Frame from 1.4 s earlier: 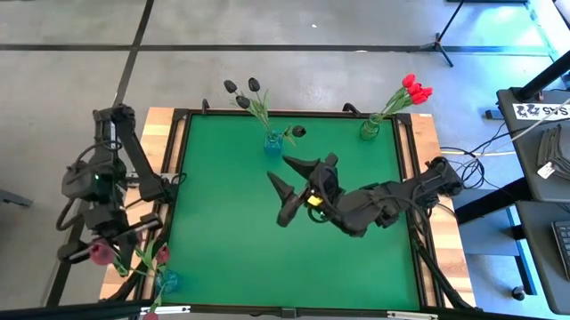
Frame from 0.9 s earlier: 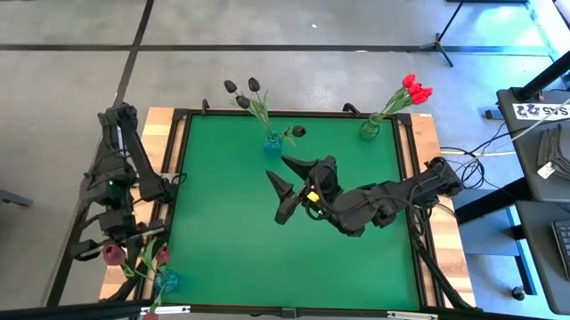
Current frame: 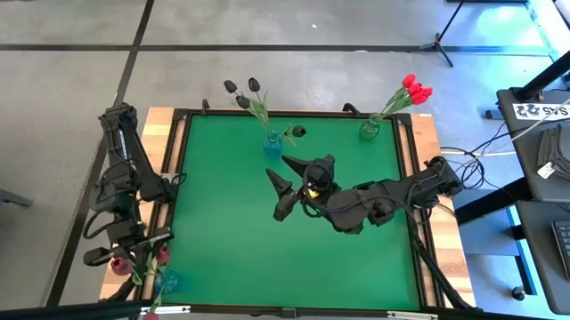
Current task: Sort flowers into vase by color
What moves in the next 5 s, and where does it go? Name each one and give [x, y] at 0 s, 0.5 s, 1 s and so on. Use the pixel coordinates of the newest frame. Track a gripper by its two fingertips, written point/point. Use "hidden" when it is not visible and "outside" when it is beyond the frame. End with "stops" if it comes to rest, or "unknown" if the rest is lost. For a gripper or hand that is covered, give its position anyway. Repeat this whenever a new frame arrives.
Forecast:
dark pink tulip: [137, 275] [140, 282] [143, 286] [146, 290] [148, 297] stops
robot's left gripper: [137, 282]/[137, 282] [139, 287]/[139, 287] [141, 295]/[141, 295] [148, 291]/[140, 294] [151, 285]/[137, 291] [137, 270]/[122, 276] [162, 190]/[160, 191] [191, 183]/[191, 183] [219, 171]/[219, 171] [220, 159]/[220, 159] [226, 161]/[226, 161]
robot's right gripper: [268, 169]/[283, 157] [269, 168]/[284, 157] [269, 168]/[284, 157] [270, 168]/[285, 157] [270, 168]/[285, 156] [270, 167]/[286, 156] [247, 176]/[253, 166] [248, 182]/[248, 182] [294, 175]/[294, 175] [317, 176]/[317, 175] [330, 164]/[330, 163]

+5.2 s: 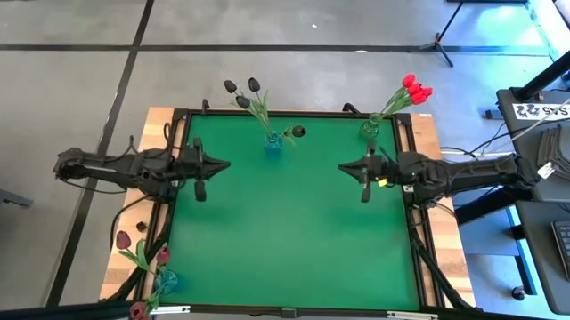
robot's left gripper: [230, 164]/[230, 164] [228, 167]/[228, 167] [218, 183]/[218, 183] [223, 189]/[223, 189] stops
robot's right gripper: [337, 168]/[338, 166] [349, 175]/[349, 173] [364, 178]/[364, 177] [357, 187]/[357, 186] stops

